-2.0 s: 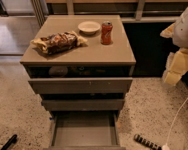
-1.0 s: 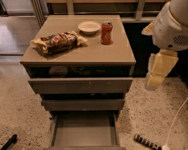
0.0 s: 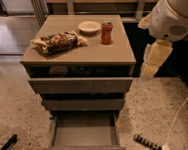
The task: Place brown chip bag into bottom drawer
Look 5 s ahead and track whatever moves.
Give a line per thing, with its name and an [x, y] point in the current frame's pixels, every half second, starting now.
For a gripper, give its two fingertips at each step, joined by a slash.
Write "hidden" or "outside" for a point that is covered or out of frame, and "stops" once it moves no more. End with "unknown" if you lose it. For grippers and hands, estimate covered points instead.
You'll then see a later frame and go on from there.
robot gripper: [145, 79]/[139, 26] [131, 66]/[126, 17] [124, 58]/[119, 9] [116, 50]/[113, 3] [98, 42]/[96, 0] [97, 42]/[95, 3] [99, 44]/[95, 11] [97, 43]/[92, 12] [91, 41]/[88, 11] [71, 33]/[68, 2] [71, 33]/[69, 3]

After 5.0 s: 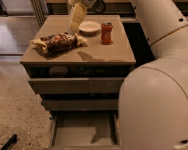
robot gripper: [71, 33]/[69, 3] [60, 33]/[59, 2] [48, 33]/[47, 2] [47, 39]/[46, 8] [45, 53]/[43, 25] [44, 55]/[42, 26] [44, 56]/[42, 27] [40, 57]/[39, 27] [35, 61]/[35, 30] [32, 63]/[33, 33] [34, 62]/[35, 33]

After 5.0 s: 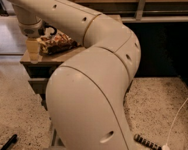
brown chip bag: [58, 42] [58, 42] [58, 43] [58, 43] [58, 43] [58, 43] [58, 43] [62, 42] [72, 40] [72, 40] [72, 38]
robot gripper: [34, 62]/[35, 33] [40, 62]/[40, 34] [43, 60]/[42, 36] [44, 57]/[43, 38] [46, 55]/[44, 41] [46, 50]/[45, 45] [46, 50]/[45, 45] [49, 50]/[49, 44] [59, 48]/[58, 42] [59, 48]/[58, 42] [59, 40]/[58, 34]

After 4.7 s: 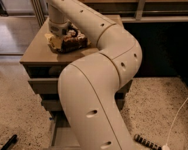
brown chip bag: [71, 40] [72, 37] [71, 31] [79, 33] [89, 29] [99, 22] [108, 16] [123, 7] [143, 2] [158, 1] [162, 2]
robot gripper: [58, 47]/[58, 42] [59, 36]/[59, 30] [60, 26]/[59, 20] [68, 27]/[67, 21] [77, 22]/[77, 16] [87, 12]/[86, 8] [97, 3]/[96, 0] outside outside outside outside

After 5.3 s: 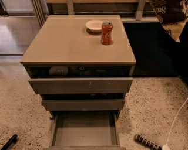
brown chip bag: [165, 3] [162, 19] [160, 34] [157, 49] [149, 61] [138, 72] [127, 82] [114, 97] [104, 104] [95, 110] [90, 116]
robot gripper: outside [159, 4]/[158, 0] [156, 16]/[155, 12] [152, 34]/[152, 29] [143, 48]/[143, 42] [132, 60]/[132, 54] [121, 71]/[121, 66] [108, 87]/[108, 82] [98, 95]/[98, 90] [88, 103]/[88, 98] [83, 108]/[83, 104]

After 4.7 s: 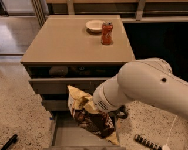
brown chip bag: [91, 115] [89, 116] [85, 118] [84, 119] [81, 124] [80, 130] [81, 132] [86, 129] [93, 127] [100, 125] [104, 122]
robot gripper: [84, 108]/[84, 103] [82, 109]/[82, 104] [79, 110]/[79, 106] [78, 111]/[78, 107] [76, 117]/[76, 113] [75, 123]/[75, 119] [77, 126]/[77, 122] [83, 122]/[83, 118] [90, 119]/[90, 115] [98, 116]/[98, 112] [103, 114]/[103, 110]

